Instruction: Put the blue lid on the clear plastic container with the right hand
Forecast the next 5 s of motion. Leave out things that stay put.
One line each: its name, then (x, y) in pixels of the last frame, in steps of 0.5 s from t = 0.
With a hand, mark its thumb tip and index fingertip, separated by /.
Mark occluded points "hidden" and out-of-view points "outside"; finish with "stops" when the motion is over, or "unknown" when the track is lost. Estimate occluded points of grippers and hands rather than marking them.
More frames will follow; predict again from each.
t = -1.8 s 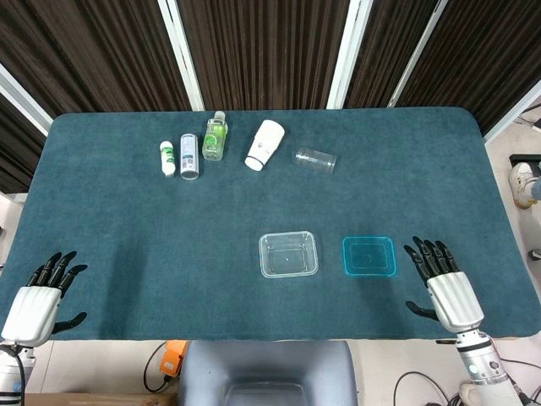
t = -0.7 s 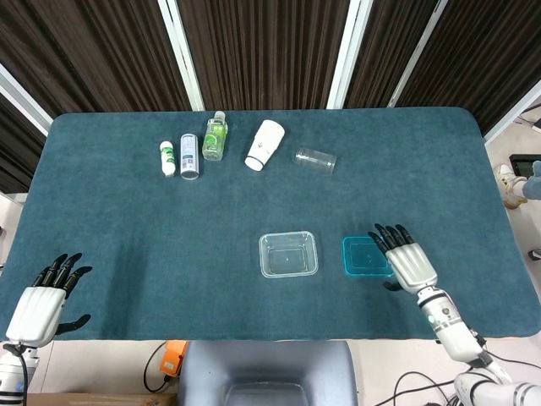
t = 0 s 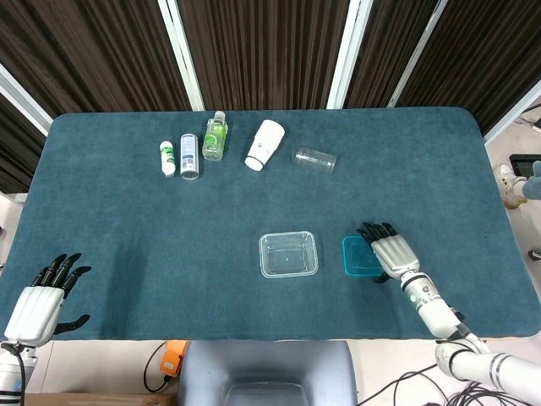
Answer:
blue plastic lid: (369, 256) (369, 256) (367, 254) (363, 249) (338, 251) (305, 255) (291, 255) (288, 255) (288, 254) (287, 246) (287, 242)
right robot hand: (374, 280)/(357, 230) (371, 279)/(356, 230) (367, 278)/(354, 229) (362, 274)/(353, 224) (340, 277)/(327, 225) (312, 280)/(293, 230) (298, 278)/(278, 229) (295, 277)/(273, 228) (294, 276)/(273, 228) (295, 275)/(274, 231) (303, 281)/(279, 240)

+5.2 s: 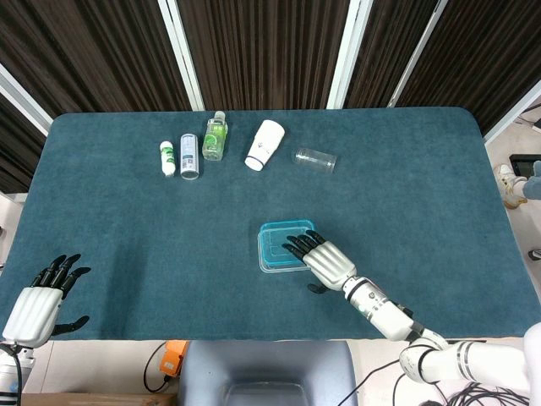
right robot hand: (308, 285)/(282, 245) (313, 293)/(286, 255) (314, 291)/(287, 251) (317, 284)/(292, 244) (318, 286)/(293, 247) (319, 289)/(294, 250) (320, 291)/(294, 252) (319, 293)/(293, 253) (319, 294)/(292, 254) (317, 295)/(290, 255) (312, 291)/(286, 252)

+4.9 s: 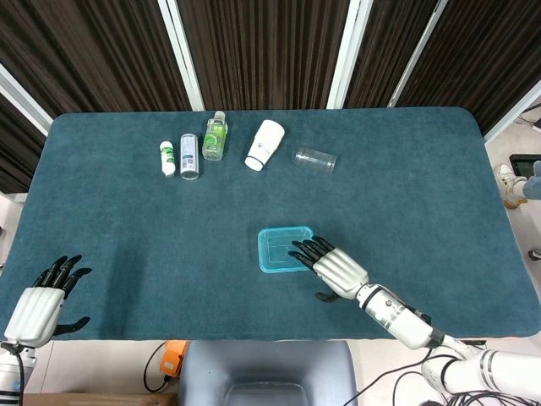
right robot hand: (315, 294)/(288, 253) (301, 276)/(276, 246) (291, 264)/(268, 242) (290, 264)/(268, 243) (291, 263)/(268, 242) (281, 273)/(254, 252) (283, 283)/(255, 263) (283, 287)/(255, 268) (284, 288)/(257, 270) stops

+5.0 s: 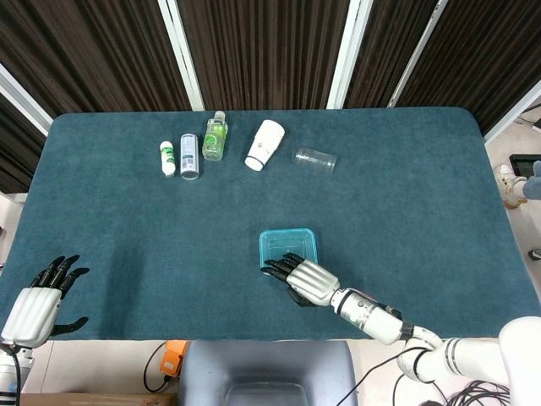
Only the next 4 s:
right robot hand: (287, 288)/(260, 269) (290, 283)/(263, 264) (283, 272)/(257, 252) (279, 264)/(254, 243) (280, 264)/(256, 242) (282, 264)/(258, 243) (284, 264)/(261, 243) stops

